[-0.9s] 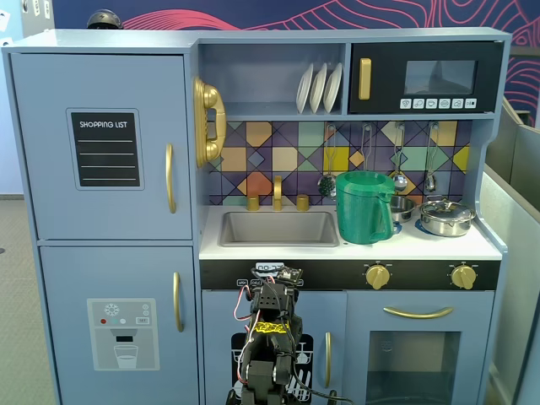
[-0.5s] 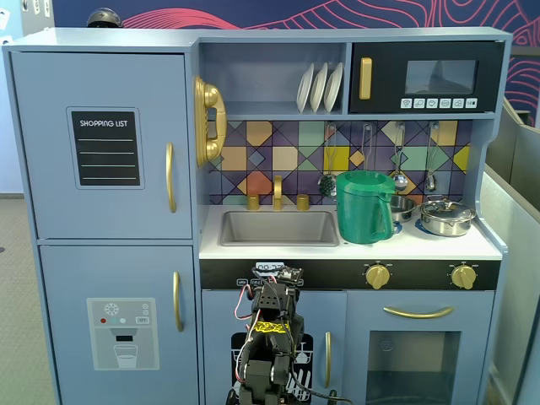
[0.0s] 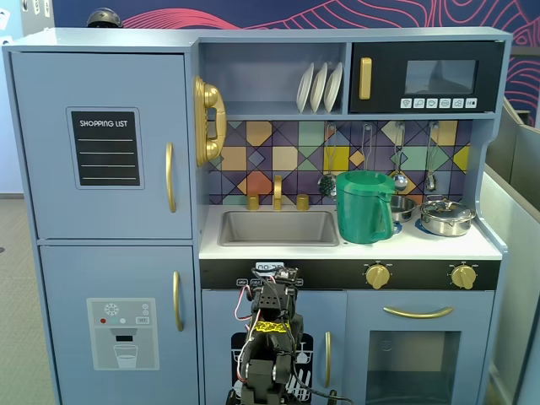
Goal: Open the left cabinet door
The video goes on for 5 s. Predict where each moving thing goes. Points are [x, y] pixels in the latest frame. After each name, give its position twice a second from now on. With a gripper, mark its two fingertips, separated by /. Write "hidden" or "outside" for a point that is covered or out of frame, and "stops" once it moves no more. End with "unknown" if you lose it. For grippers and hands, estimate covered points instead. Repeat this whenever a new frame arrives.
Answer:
blue cabinet door with shopping list: [105, 146] [105, 146] [105, 146] [105, 146] [105, 146] [105, 146] [105, 146] [105, 148] [99, 154] stops
gripper: [288, 356]/[283, 355] [281, 289]/[276, 288] [248, 216]/[243, 217] [203, 192]/[195, 197] [179, 185]/[171, 190] [182, 194]/[176, 196] [176, 193]/[171, 194] [155, 191]/[150, 194] [124, 208]/[120, 212] [159, 192]/[155, 196] [201, 184]/[197, 186]

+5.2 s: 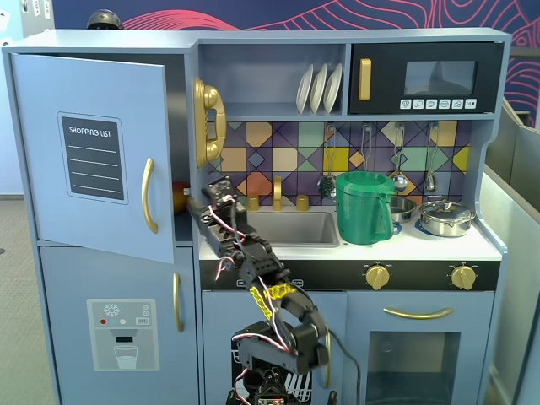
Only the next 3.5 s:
blue cabinet door with shopping list: [98, 154] [89, 157] [75, 163] [65, 165] stops
gripper: [202, 191]/[198, 193] [161, 209]/[158, 210] [114, 225]/[112, 227] [122, 223]/[120, 225] [239, 216]/[236, 216] [272, 256]/[270, 256] [279, 338]/[277, 338] [279, 359]/[278, 359]

